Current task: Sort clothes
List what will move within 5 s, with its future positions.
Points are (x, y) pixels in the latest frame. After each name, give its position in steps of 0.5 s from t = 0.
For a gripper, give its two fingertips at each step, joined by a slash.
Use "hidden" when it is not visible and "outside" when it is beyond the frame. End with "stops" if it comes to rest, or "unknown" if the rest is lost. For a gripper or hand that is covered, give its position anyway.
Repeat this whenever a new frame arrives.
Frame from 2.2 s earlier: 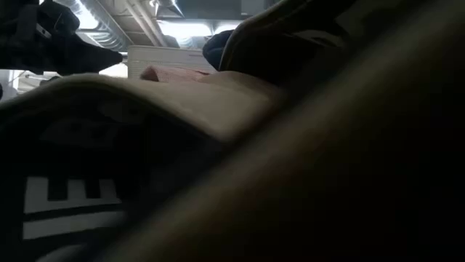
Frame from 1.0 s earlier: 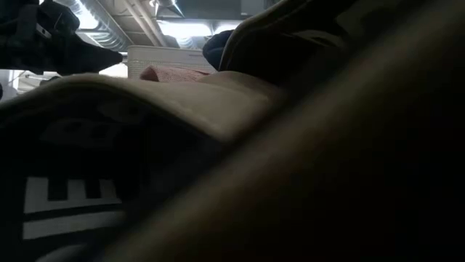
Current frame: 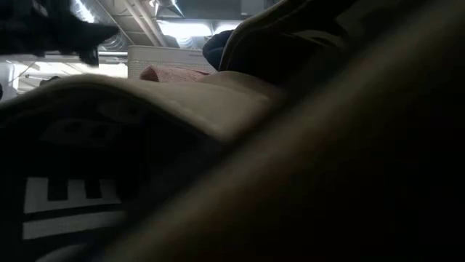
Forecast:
black garment: hidden hidden hidden hidden hidden hidden (174, 42) (224, 35) hidden hidden hidden
robot's left gripper: (118, 27)/(118, 26) outside (174, 21)/(174, 21) (166, 57)/(159, 50) (152, 113)/(140, 114) (165, 62)/(164, 62) outside outside (188, 7)/(194, 5) outside (167, 0)/outside

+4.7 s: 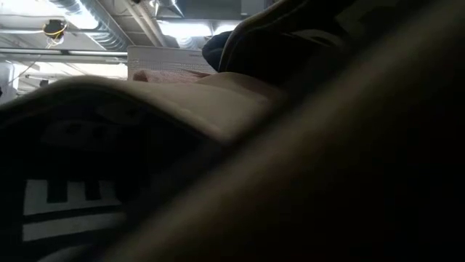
large black garment: (54, 98) (54, 98) (54, 98) (54, 97) (54, 96) (61, 92) (98, 67) (156, 47) (174, 52) (165, 63) (164, 65)
robot's left gripper: outside (174, 19)/(167, 5) (177, 72)/(169, 68) (166, 138)/(157, 149) (164, 171)/(161, 175) (158, 137)/(157, 138) (216, 1)/(216, 1) outside outside (185, 17)/(189, 17) (153, 22)/(146, 20)
robot's right gripper: (348, 72)/(347, 75) (351, 67)/(349, 71) (350, 67)/(349, 71) (350, 68)/(349, 71) (350, 69)/(349, 72) (348, 71)/(347, 74) (346, 82)/(345, 85) (345, 74)/(344, 77) (345, 72)/(344, 75) stops

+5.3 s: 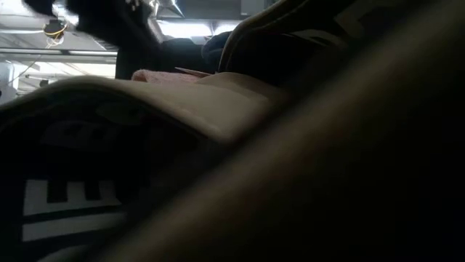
large black garment: (164, 65) (164, 65) (164, 65) (164, 65) (164, 65) (164, 65) (164, 65) (164, 65) (170, 53) (176, 40) (180, 33)
robot's left gripper: (166, 61)/(158, 62) (177, 125)/(171, 135) (173, 164)/(169, 171) (200, 57)/(200, 57) outside (184, 12)/(189, 12) (144, 13)/(144, 4) (99, 78)/(97, 73) (138, 86)/(140, 83) (169, 45)/(169, 45) outside

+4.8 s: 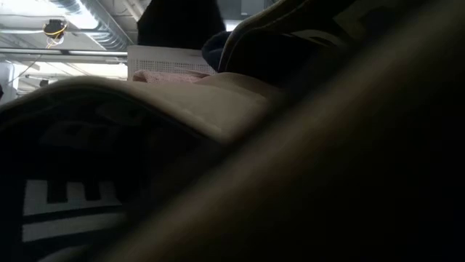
large black garment: (180, 32) (180, 35) (180, 38) (173, 42) (169, 45) (169, 45) (169, 45) (169, 47) hidden hidden hidden
robot's left gripper: outside (183, 13)/(186, 14) (181, 10)/(187, 5) (186, 11)/(192, 6) (178, 18)/(183, 10) (166, 24)/(170, 15) (152, 16)/(159, 9) (175, 57)/(184, 55) (186, 0)/outside (176, 3)/outside (175, 5)/outside
robot's right gripper: (348, 72)/(347, 76) (348, 72)/(346, 76) (344, 74)/(344, 77) outside outside outside outside outside outside/(276, 3) (322, 82)/(302, 83) (298, 65)/(297, 65)

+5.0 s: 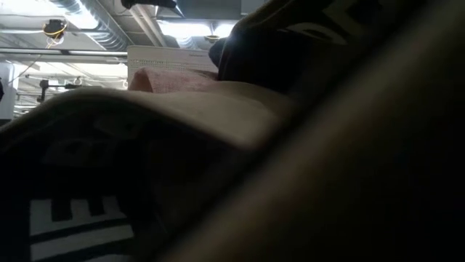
navy garment: (237, 58) (251, 20) (243, 10) hidden hidden hidden hidden hidden hidden hidden hidden
khaki pants: (259, 153) (259, 153) (259, 153) (259, 153) (259, 153) (259, 153) (267, 152) (288, 153) (280, 125) (285, 39) (309, 25)
robot's left gripper: (175, 5)/outside (173, 8)/outside (173, 9)/outside (171, 11)/outside (172, 13)/(177, 0) (173, 13)/(178, 1) stops
robot's right gripper: (298, 65)/(297, 65) outside outside (247, 4)/(254, 7) outside outside/(329, 3) (410, 111)/(376, 103) (368, 139)/(365, 137) outside outside outside

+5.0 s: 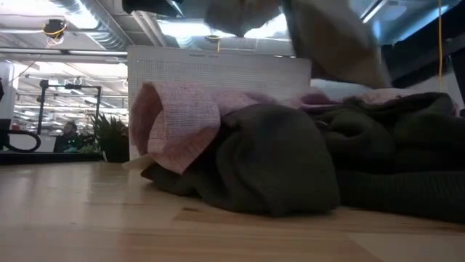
khaki pants: (309, 25) (258, 45) (270, 79) (270, 79) (270, 79) (270, 75) (270, 65) (270, 55) (280, 50) (288, 47) (288, 47)
robot's right gripper: outside outside outside (308, 6)/(309, 4) (318, 84)/(323, 72) (306, 89)/(312, 82) (291, 9)/(291, 9) (237, 20)/(239, 22) outside/(246, 0) outside (352, 41)/(341, 45)

